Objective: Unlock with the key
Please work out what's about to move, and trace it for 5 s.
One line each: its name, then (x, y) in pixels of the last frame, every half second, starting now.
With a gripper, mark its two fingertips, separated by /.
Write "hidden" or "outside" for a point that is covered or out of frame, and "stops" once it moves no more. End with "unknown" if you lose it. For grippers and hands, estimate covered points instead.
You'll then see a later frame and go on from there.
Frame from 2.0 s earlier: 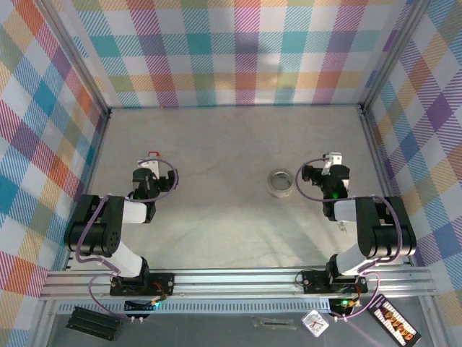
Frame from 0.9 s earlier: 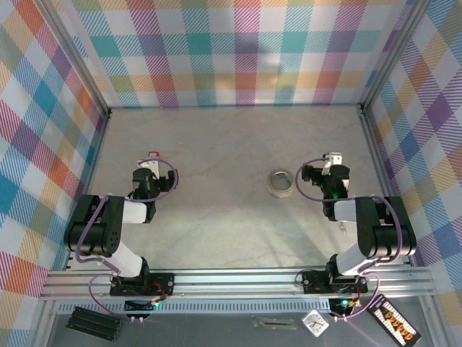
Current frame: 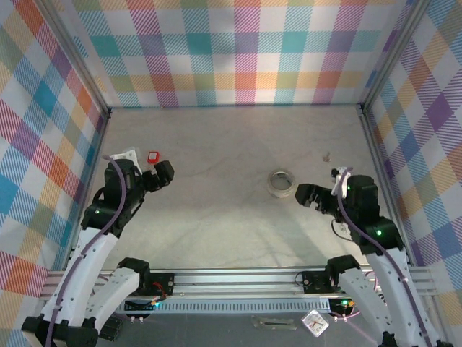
small metal key: (327, 157) (327, 157) (327, 157) hidden (327, 157) (327, 157) (327, 159) hidden hidden (279, 163) (267, 171)
robot's left gripper: (142, 174)/(167, 165) (143, 189)/(168, 180) (152, 187)/(175, 179) (152, 198)/(174, 190) (151, 200)/(173, 192) (151, 200)/(173, 193) (151, 200)/(173, 193) (151, 201)/(174, 193) (188, 193)/(204, 183) (237, 188)/(244, 171) (250, 186)/(249, 164)
robot's right gripper: (298, 188)/(319, 194) (298, 204)/(319, 213) (305, 190)/(328, 202) (324, 160)/(335, 167) (325, 151)/(334, 159) (325, 156)/(333, 164) (326, 161)/(328, 164) (326, 164)/(326, 165) (317, 165)/(317, 165) (277, 167)/(277, 167) (251, 178)/(251, 178)

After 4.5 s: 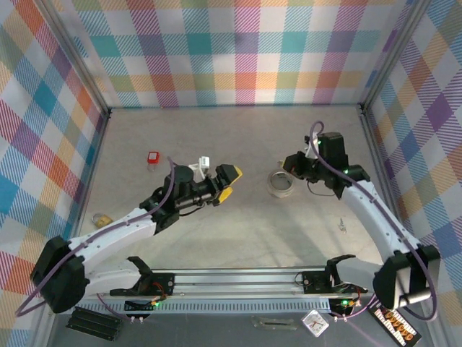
small metal key: (280, 163) (268, 171) (256, 179) (246, 186) (247, 186) (245, 186) (243, 185) (241, 186) (239, 189) stops
robot's left gripper: (232, 188)/(241, 174) (248, 184)/(247, 163) (253, 185)/(250, 164) (251, 179)/(250, 170) (250, 175)/(250, 173) (248, 176)/(248, 176) (242, 158)/(242, 158) (241, 162)/(241, 162) stops
robot's right gripper: (284, 164)/(284, 164) (255, 177)/(256, 177) (241, 183)/(241, 183) (248, 191)/(248, 191) (250, 194)/(250, 194) (251, 198)/(252, 198) (247, 185)/(255, 187) (241, 182)/(243, 184) (238, 185)/(238, 186) (237, 187)/(237, 188) (236, 188)/(236, 189)

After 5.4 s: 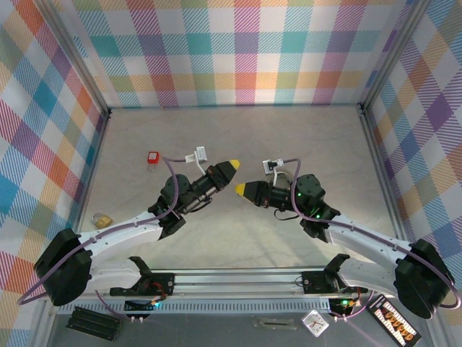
red padlock: (153, 160) (153, 160) (153, 160) (153, 160) (153, 160) (157, 160) (170, 159) (197, 151) (220, 178) hidden (237, 201)
small metal key: (238, 190) (241, 193) (251, 202) (254, 205) (257, 207) (260, 207) (263, 203) (271, 189) (273, 188) (261, 199) (256, 207)
robot's left gripper: (238, 162)/(239, 162) (206, 168)/(222, 156) (154, 157)/(178, 148) (140, 158)/(161, 155) (144, 162)/(161, 159) (149, 160)/(161, 158) (154, 162)/(162, 160) (193, 150)/(200, 153) (219, 174)/(223, 183) (238, 196)/(238, 206) (240, 198)/(240, 208)
robot's right gripper: (236, 189)/(236, 189) (240, 194)/(241, 194) (250, 205)/(251, 205) (255, 211)/(256, 211) (259, 213)/(259, 213) (262, 215)/(262, 215) (263, 216)/(263, 216) (273, 194)/(273, 194) (277, 191)/(277, 191) (266, 202)/(267, 202) (260, 212)/(261, 212)

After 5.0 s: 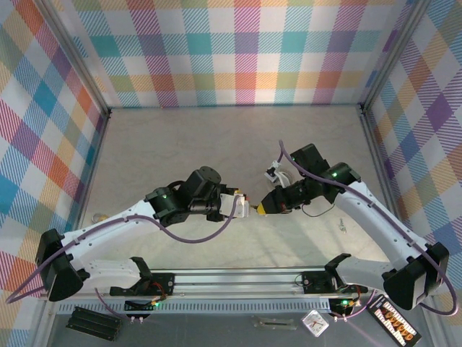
small metal key: (256, 207) (256, 209) (255, 211) (255, 212) (255, 215) (253, 221) hidden hidden hidden hidden hidden
robot's left gripper: (240, 198)/(239, 208) (241, 200)/(240, 210) (240, 201)/(239, 211) (240, 202)/(239, 212) (242, 206)/(240, 216) (243, 216)/(241, 226) (243, 217)/(242, 227) (243, 214)/(242, 224) (245, 215)/(245, 226) (234, 207)/(234, 217) (231, 214)/(229, 224)
robot's right gripper: (259, 212)/(260, 212) (258, 213)/(258, 213) (258, 215)/(258, 215) (258, 217)/(258, 217) (258, 219)/(258, 219) (256, 226)/(256, 226) (253, 227)/(254, 227) (253, 219)/(253, 219) (260, 196)/(270, 201) (264, 219)/(276, 204) (253, 234)/(254, 211)

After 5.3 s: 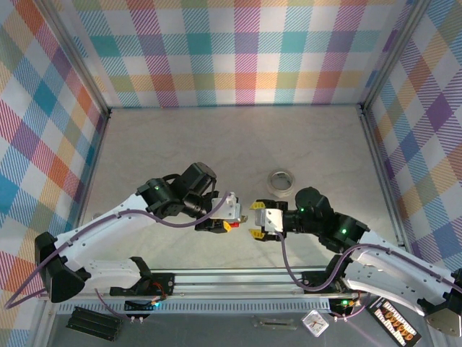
robot's left gripper: (231, 216)/(229, 226) (233, 217)/(231, 227) (233, 218)/(231, 228) (233, 219)/(232, 229) (232, 217)/(231, 227) (230, 213)/(230, 224) (230, 213)/(230, 223) (232, 215)/(231, 225) (234, 215)/(233, 225) (234, 215)/(234, 226) (236, 206)/(236, 230)
robot's right gripper: (250, 229)/(250, 210) (247, 228)/(247, 212) (245, 226)/(245, 214) (244, 225)/(244, 218) (243, 221)/(243, 220) (240, 222)/(241, 216) (248, 237)/(249, 210) (241, 233)/(242, 206) (235, 228)/(236, 209) (236, 226)/(236, 215) (238, 225)/(239, 215)

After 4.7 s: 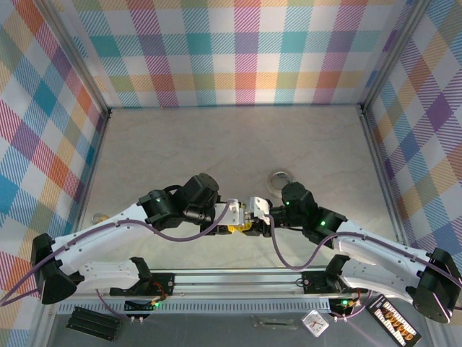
red padlock: hidden (236, 218) (244, 211) stops
small metal key: (245, 218) (250, 215) (259, 211) stops
robot's left gripper: (234, 216)/(234, 227) (233, 204)/(235, 229) (217, 194)/(228, 214) (226, 200)/(234, 207) (225, 211)/(233, 215) (229, 211)/(235, 214) (232, 211)/(236, 213) (234, 211)/(234, 211) (228, 208)/(228, 208) stops
robot's right gripper: (236, 226)/(236, 216) (240, 223)/(241, 213) (247, 218)/(249, 207) stops

